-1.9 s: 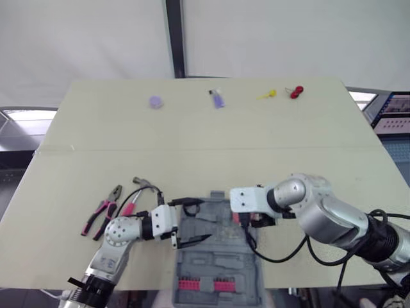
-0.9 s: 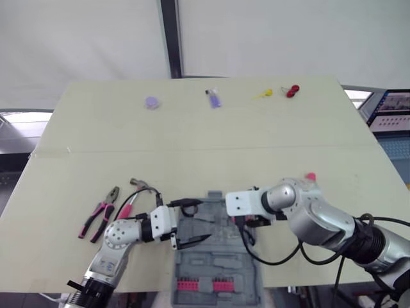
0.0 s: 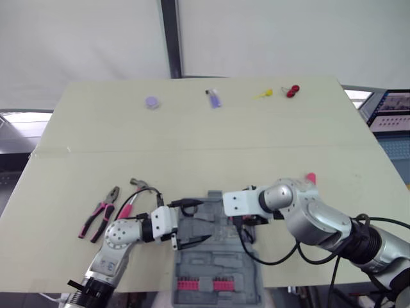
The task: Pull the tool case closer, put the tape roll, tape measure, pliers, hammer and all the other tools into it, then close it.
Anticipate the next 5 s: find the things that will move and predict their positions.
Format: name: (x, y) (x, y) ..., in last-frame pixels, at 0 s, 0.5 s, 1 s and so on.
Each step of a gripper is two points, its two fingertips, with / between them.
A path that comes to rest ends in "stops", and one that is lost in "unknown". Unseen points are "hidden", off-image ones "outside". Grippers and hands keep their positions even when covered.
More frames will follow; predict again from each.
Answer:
left gripper: (204, 202)/(212, 235) (206, 203)/(213, 237) (208, 203)/(215, 237) (207, 202)/(215, 235) (204, 202)/(212, 235) (201, 203)/(209, 235) (201, 203)/(209, 235) (194, 200)/(203, 232) (155, 188)/(171, 213) (91, 175)/(116, 191) (7, 208)/(43, 207)
right gripper: (237, 202)/(237, 222) (236, 196)/(237, 228) (232, 189)/(231, 218) (234, 198)/(233, 210) (233, 201)/(232, 214) (232, 204)/(231, 217) (232, 206)/(231, 218) (238, 206)/(235, 218) (271, 196)/(262, 212) (318, 193)/(302, 208) (386, 206)/(359, 209)

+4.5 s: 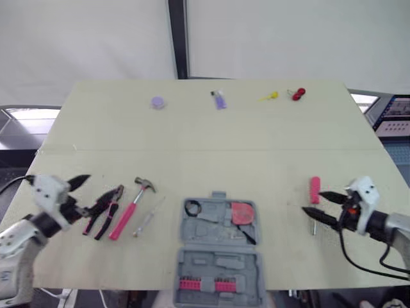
pink tape measure: (242, 214) (238, 212) (236, 212) (238, 212) (240, 211) (240, 211) (240, 211) (239, 211) (232, 211) stops
pink and black pliers: (104, 212) (100, 216) (98, 217) (100, 214) (102, 212) (102, 212) (102, 212) (101, 177) (167, 181) (188, 187) (189, 188)
black tape roll: (192, 208) (188, 209) (186, 209) (188, 208) (190, 207) (190, 207) (190, 207) (189, 207) (182, 209) stops
left gripper: (91, 175)/(116, 191) (7, 208)/(43, 207) (10, 211)/(44, 209) (48, 207)/(77, 210) (86, 202)/(110, 211) (95, 201)/(118, 210) (100, 203)/(115, 205) (102, 167)/(114, 172) (173, 171)/(177, 186) (196, 178)/(198, 193) (198, 180)/(199, 195)
right gripper: (318, 193)/(302, 208) (386, 206)/(359, 209) (376, 194)/(350, 200) (306, 180)/(290, 198) (236, 166)/(229, 196) (229, 167)/(223, 200) (227, 166)/(222, 200) (219, 149)/(216, 185) (204, 160)/(205, 194) (202, 170)/(205, 202) (204, 177)/(206, 195)

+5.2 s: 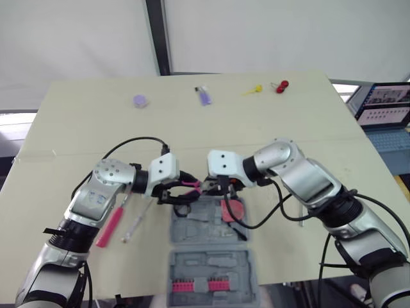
pink and black pliers: (190, 189) (193, 186) (197, 200) (201, 214) (206, 228) (206, 225) (204, 227) stops
left gripper: (198, 180)/(199, 196) (199, 177)/(201, 206) (183, 196)/(186, 227) (166, 214)/(172, 249) (149, 233)/(158, 270) (149, 227)/(158, 263) (148, 227)/(158, 262) (150, 227)/(160, 261) (149, 227)/(160, 261) stops
right gripper: (205, 180)/(206, 192) (207, 178)/(208, 191) (213, 193)/(214, 205) (218, 208)/(219, 219) (224, 223)/(224, 234) (224, 219)/(224, 230) (223, 221)/(223, 232) (222, 221)/(222, 232) (222, 221)/(222, 232) (222, 223)/(222, 234) (223, 223)/(223, 235)

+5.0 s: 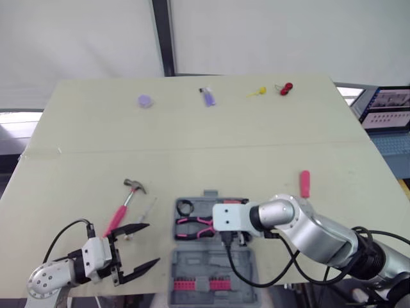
left gripper: (151, 225)/(161, 258) (150, 222)/(160, 254) (152, 219)/(163, 251) (152, 218)/(163, 250) (155, 212)/(167, 244) (156, 210)/(169, 242) (96, 180)/(119, 196) (9, 210)/(44, 207) (62, 212)/(85, 213) (145, 217)/(147, 222) (159, 234)/(160, 238)
right gripper: (223, 223)/(223, 235) (216, 218)/(216, 242) (197, 220)/(197, 226) (194, 230)/(194, 234) (193, 236)/(193, 239) (193, 237)/(193, 241) (279, 180)/(270, 191) (381, 198)/(352, 200) (342, 198)/(324, 203) (282, 208)/(279, 216) (267, 228)/(265, 234)

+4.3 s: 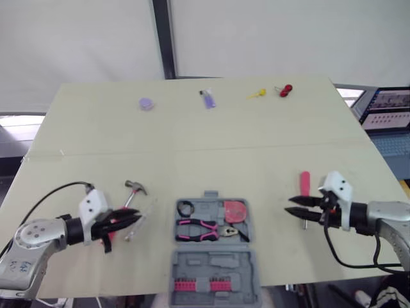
pink tape measure: (234, 212) (237, 213) (239, 213) (240, 212) (241, 210) (241, 209) (239, 208) (237, 203) (235, 194) (234, 191) (234, 191)
pink and black pliers: (205, 231) (206, 231) (208, 230) (209, 228) (209, 225) (209, 224) (207, 222) (206, 218) (206, 209) stops
grey tool case: (214, 253) (214, 253) (214, 253) (215, 251) (215, 248) (213, 247) (212, 245) (211, 240) (213, 230) (214, 228) (215, 227)
black tape roll: (185, 209) (187, 208) (189, 207) (191, 205) (193, 201) (193, 200) (191, 198) (190, 195) (188, 189) stops
left gripper: (140, 210)/(142, 216) (154, 227)/(155, 231) (167, 244)/(168, 247) (173, 247)/(173, 250) (174, 242)/(174, 245) (171, 235)/(172, 237) (174, 229)/(174, 231) (178, 226)/(179, 228) (181, 220)/(181, 221) stops
right gripper: (288, 200)/(284, 209) (273, 220)/(271, 227) (258, 240)/(257, 244) (252, 247)/(252, 250) (252, 245)/(252, 247) (251, 244)/(250, 246) (249, 242)/(248, 244) (247, 236)/(246, 238) (245, 224)/(245, 225) (245, 220)/(244, 221) (245, 219)/(244, 221)

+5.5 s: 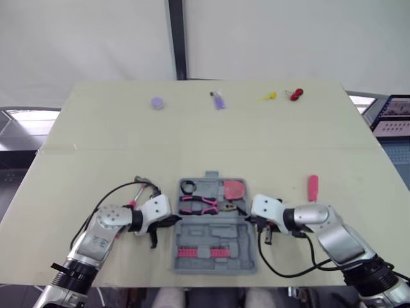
left gripper: (181, 218)/(182, 219) (182, 217)/(182, 218) (182, 216)/(183, 218) (182, 216)/(183, 218) (182, 217)/(182, 218) (180, 217)/(181, 219) (177, 218)/(178, 220) (162, 216)/(165, 218) (104, 204)/(120, 206) (46, 192)/(76, 193) (41, 193)/(72, 194)
right gripper: (245, 218)/(244, 220) (245, 217)/(244, 218) (245, 216)/(244, 217) (245, 216)/(244, 217) (245, 216)/(244, 217) (246, 217)/(245, 218) (247, 217)/(247, 219) (258, 213)/(256, 215) (311, 197)/(298, 200) (365, 182)/(339, 184) (369, 171)/(342, 175)

